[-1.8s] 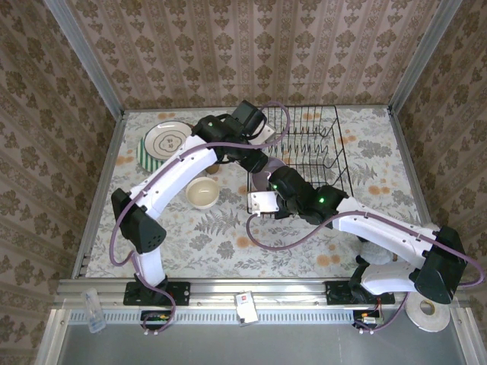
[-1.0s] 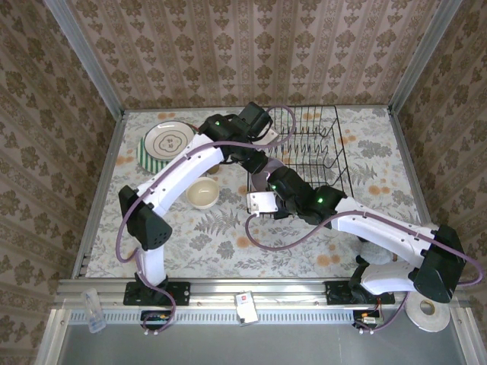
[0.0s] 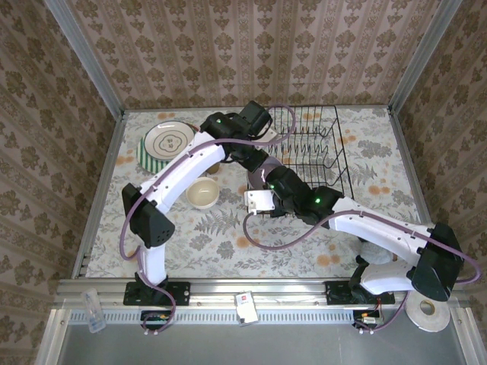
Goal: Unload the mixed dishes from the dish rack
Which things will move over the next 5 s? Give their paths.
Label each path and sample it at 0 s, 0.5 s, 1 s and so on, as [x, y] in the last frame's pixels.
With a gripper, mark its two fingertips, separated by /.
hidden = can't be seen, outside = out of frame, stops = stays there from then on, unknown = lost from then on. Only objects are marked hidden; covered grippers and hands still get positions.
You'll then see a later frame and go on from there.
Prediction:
purple bowl: [265, 173] [246, 165] [227, 156] [208, 147] [199, 168] [198, 180] [202, 186] stops
robot's left gripper: [254, 161]/[254, 162] [254, 155]/[254, 156] [242, 142]/[242, 142] [192, 145]/[192, 145] [177, 180]/[177, 180] [183, 181]/[183, 181] [187, 188]/[187, 188] [187, 189]/[187, 189] [187, 191]/[187, 191] [187, 191]/[187, 191] [182, 192]/[193, 189]
robot's right gripper: [264, 193]/[264, 191] [264, 201]/[265, 179] [266, 205]/[273, 174] [273, 181]/[295, 158] [265, 178]/[288, 164] [262, 186]/[281, 173] stops

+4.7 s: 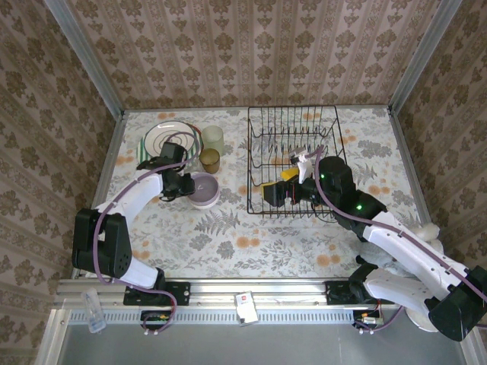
black wire dish rack: [298, 161] [298, 161] [298, 161] [297, 161] [296, 161] [289, 159] [280, 157] [275, 156] stops
robot's left gripper: [185, 191]/[190, 190] [176, 191]/[198, 186] [168, 175]/[195, 169] [206, 165]/[233, 168] [233, 170]/[257, 176] [242, 177]/[256, 180] [243, 185]/[254, 187] [243, 184]/[256, 187] [214, 144]/[241, 148] [149, 162]/[178, 157] [131, 176]/[160, 167]
robot's right gripper: [262, 186]/[281, 175] [262, 187]/[281, 176] [278, 177]/[302, 172] [334, 163]/[357, 173] [338, 157]/[353, 161] [333, 157]/[336, 157] [324, 155]/[325, 155] [315, 151]/[323, 153] [320, 130]/[347, 134] [344, 161]/[373, 169] [344, 170]/[372, 178]

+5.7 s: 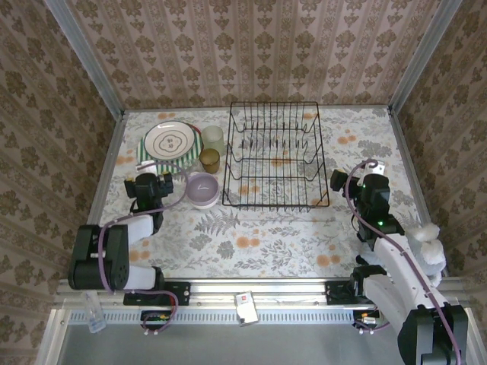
robot's left gripper: [134, 178]/[161, 174] [141, 176]/[168, 174] [141, 175]/[167, 172] [141, 175]/[167, 172] [141, 175]/[168, 172] [142, 175]/[168, 172] [144, 174]/[170, 172] stops
robot's right gripper: [340, 171]/[368, 177] [338, 172]/[365, 178] [338, 176]/[365, 181] [335, 173]/[363, 176] [330, 170]/[356, 172] [330, 168]/[356, 170] stops

